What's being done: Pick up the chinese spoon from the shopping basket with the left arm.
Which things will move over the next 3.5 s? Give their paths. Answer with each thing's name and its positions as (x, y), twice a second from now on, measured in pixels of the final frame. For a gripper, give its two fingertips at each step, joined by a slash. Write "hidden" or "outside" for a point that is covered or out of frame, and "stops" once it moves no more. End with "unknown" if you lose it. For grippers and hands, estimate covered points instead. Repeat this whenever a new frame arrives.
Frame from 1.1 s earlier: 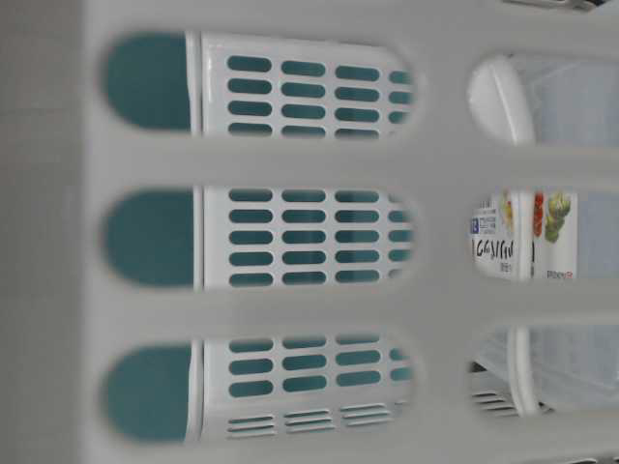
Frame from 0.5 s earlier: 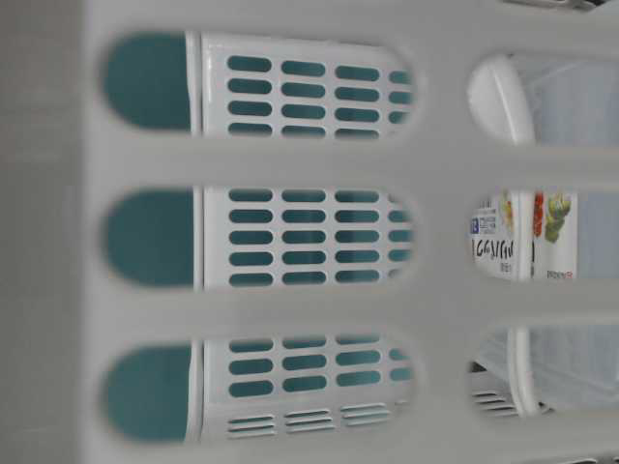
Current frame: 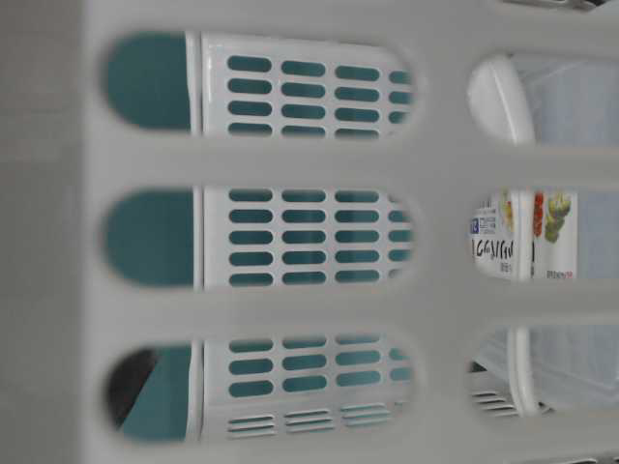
white chinese spoon: (513, 218) (513, 218) (514, 218) (501, 219) (372, 223) (138, 228) (118, 232) (116, 230)
robot gripper: (169, 329)/(160, 343) (363, 237)/(329, 228) (541, 206)/(508, 203) (557, 208)/(527, 202) (419, 207)/(393, 203) (164, 206)/(150, 197) (140, 205)/(128, 198) (137, 202)/(126, 197)

